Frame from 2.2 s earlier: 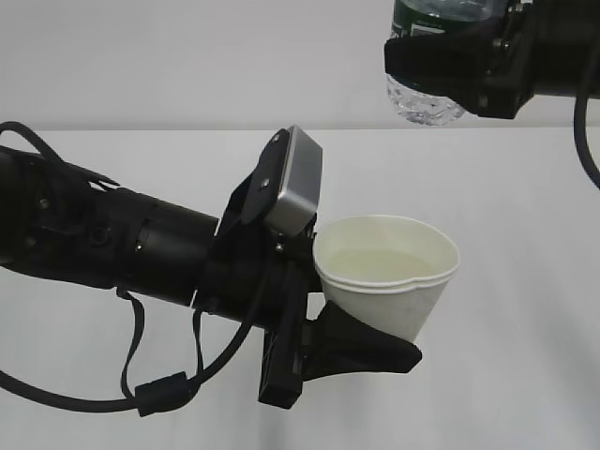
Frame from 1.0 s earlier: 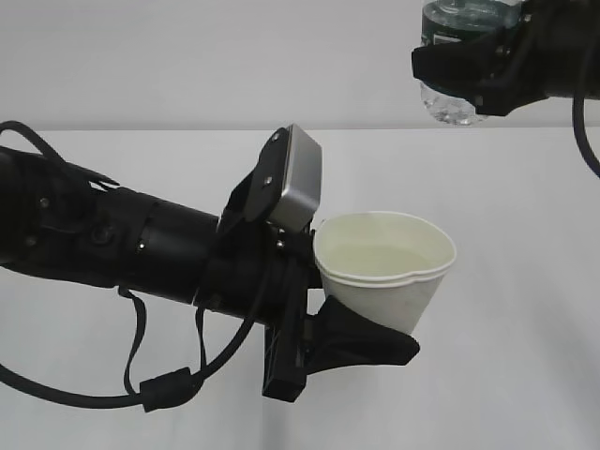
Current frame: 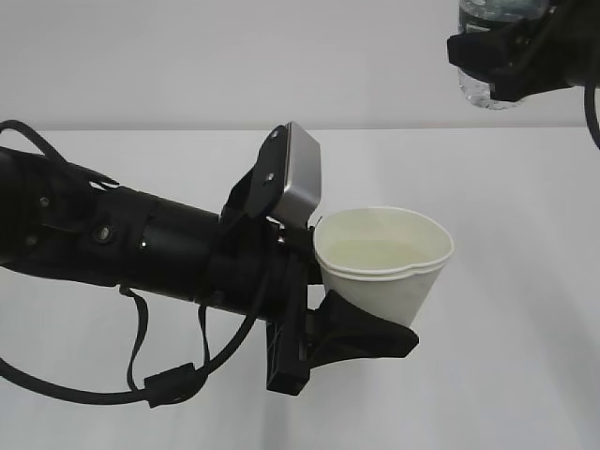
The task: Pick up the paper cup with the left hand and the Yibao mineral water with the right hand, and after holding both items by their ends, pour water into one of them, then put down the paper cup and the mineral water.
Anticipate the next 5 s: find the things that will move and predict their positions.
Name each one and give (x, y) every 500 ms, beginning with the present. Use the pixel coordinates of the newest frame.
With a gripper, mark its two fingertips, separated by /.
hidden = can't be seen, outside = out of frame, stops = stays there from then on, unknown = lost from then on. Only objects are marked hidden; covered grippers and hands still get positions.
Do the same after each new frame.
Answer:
white paper cup: (380, 277) (379, 276) (378, 275) (378, 274) (378, 274) (378, 274) (378, 269) (378, 263) (374, 247) (360, 220) (317, 183)
clear water bottle with green label: (502, 33) (533, 35) (564, 37) (574, 69) (584, 100) (592, 138) (596, 163) (595, 183) (597, 190) stops
robot's left gripper: (400, 290)/(411, 338) (397, 288)/(409, 336) (396, 287)/(408, 334) (396, 287)/(408, 333) (396, 286)/(408, 333) (396, 286)/(408, 333) (397, 279)/(411, 324) (397, 276)/(412, 321) (393, 262)/(410, 302) (372, 231)/(394, 265) (343, 197)/(368, 223)
robot's right gripper: (456, 51)/(489, 29) (506, 40)/(541, 22) (519, 50)/(553, 35) (520, 71)/(554, 58) (543, 108)/(580, 96) (556, 146)/(595, 136) (576, 146)/outside (589, 155)/outside outside stops

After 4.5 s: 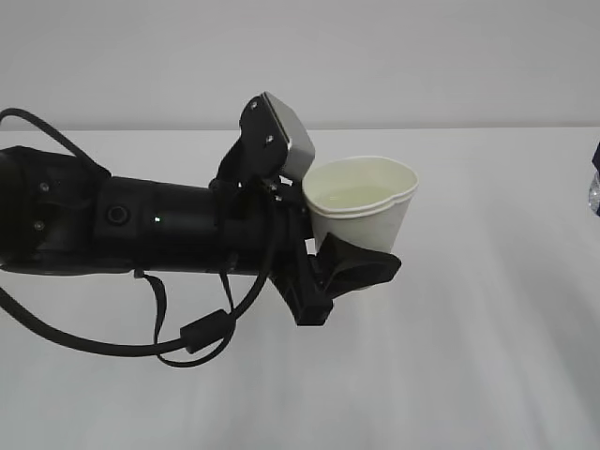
white paper cup: (359, 219) (315, 182) (265, 147) (201, 117) (178, 108) (146, 106) (114, 105) (89, 109) (84, 131) (76, 130) (74, 139)
robot's left gripper: (371, 230)/(393, 264) (340, 194)/(366, 220) (279, 161)/(305, 177) (219, 134)/(246, 141) (195, 124)/(223, 129) (156, 115)/(184, 120) (115, 111)/(144, 114) (102, 124)/(131, 129) (97, 145)/(126, 151) (93, 141)/(121, 147) (96, 152)/(124, 158)

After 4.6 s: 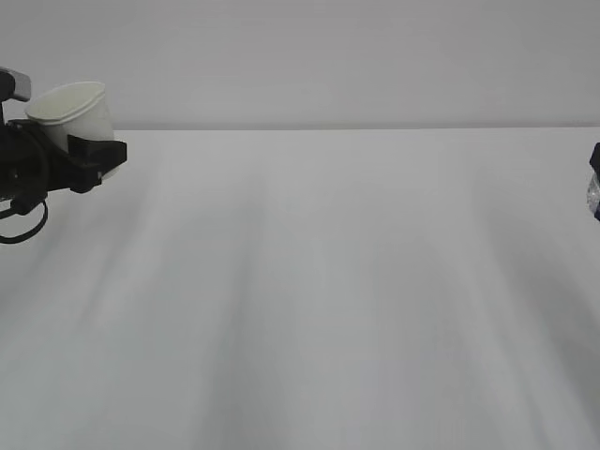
white paper cup: (76, 129) (73, 141) (70, 154) (68, 164) (68, 173) (67, 182) (67, 191) (67, 200) (68, 211) stops
robot's left gripper: (93, 141)/(121, 147) (94, 152)/(122, 158) (79, 165)/(106, 170) (81, 175)/(109, 181) (83, 188)/(110, 193) (76, 190)/(104, 194) (76, 205)/(104, 209) (71, 206)/(99, 209) (73, 217)/(101, 220) (68, 213)/(106, 218) (67, 214)/(106, 218)
robot's right gripper: (598, 157)/outside (597, 157)/outside (595, 158)/outside (594, 158)/outside (588, 161)/outside (586, 161)/outside (584, 162)/outside (580, 164)/outside stops

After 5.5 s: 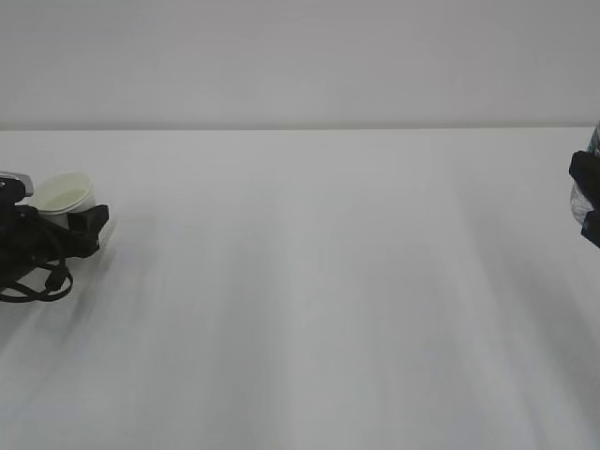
clear water bottle with green label: (593, 178) (593, 178) (593, 178) (593, 178) (593, 178) (593, 178) (593, 178) (596, 186) (595, 184) (589, 174) (590, 163)
robot's left gripper: (63, 207)/(102, 212) (57, 213)/(97, 217) (53, 222)/(94, 226) (47, 227)/(88, 231) (34, 219)/(78, 224) (22, 209)/(66, 214) (1, 166)/(48, 171) outside/(32, 147) stops
robot's right gripper: (576, 165)/outside (576, 166)/outside (576, 166)/outside (576, 166)/outside (575, 166)/outside (575, 166)/outside (575, 166)/outside (590, 159)/outside (589, 160)/outside (562, 182)/(598, 177) (563, 160)/outside

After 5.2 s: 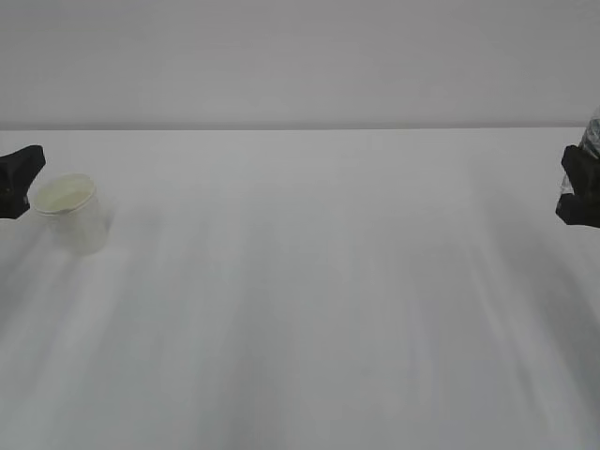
clear water bottle with green label: (592, 157) (586, 150) (577, 147) (567, 155) (554, 178) (544, 192) (539, 197) (535, 198) (536, 197) (537, 199) (538, 202)
robot's left gripper: outside/(34, 150) outside/(35, 150) outside/(34, 150) outside/(34, 150) outside/(34, 151) outside/(34, 151) outside/(38, 152) outside/(40, 153) outside/(41, 157) stops
robot's right gripper: (570, 159)/outside (558, 161)/(596, 156) (544, 166)/(580, 162) (533, 178)/(567, 174) (522, 202)/(555, 198) (513, 212)/(544, 208) (507, 217)/(537, 213) (498, 219)/(539, 213) (499, 209)/(543, 203) (506, 218)/(551, 211) (514, 222)/(561, 215)

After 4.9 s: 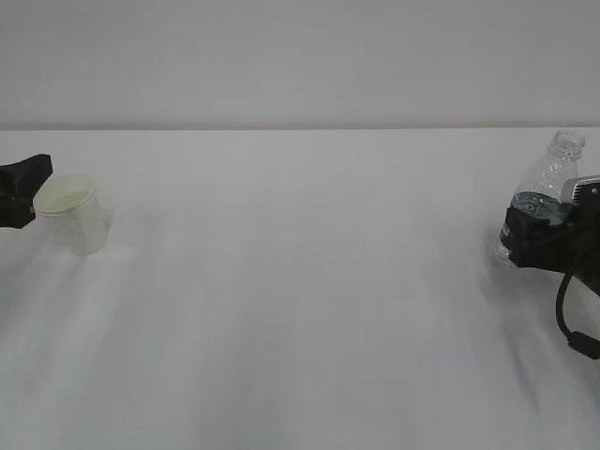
robot's left gripper: outside/(42, 159) (3, 152)/(45, 161) (4, 152)/(46, 161) (4, 152)/(46, 161) (1, 145)/(43, 155) outside/(30, 136) outside/(21, 126) outside/(7, 110) outside outside outside
robot's right gripper: (513, 220)/(559, 213) (513, 224)/(563, 216) (509, 223)/(561, 217) (514, 220)/(567, 214) (522, 246)/(577, 241) (532, 250)/(588, 244) (534, 243)/(590, 236) (540, 226)/(596, 220) (542, 209)/(598, 199) (549, 188)/outside (556, 167)/outside

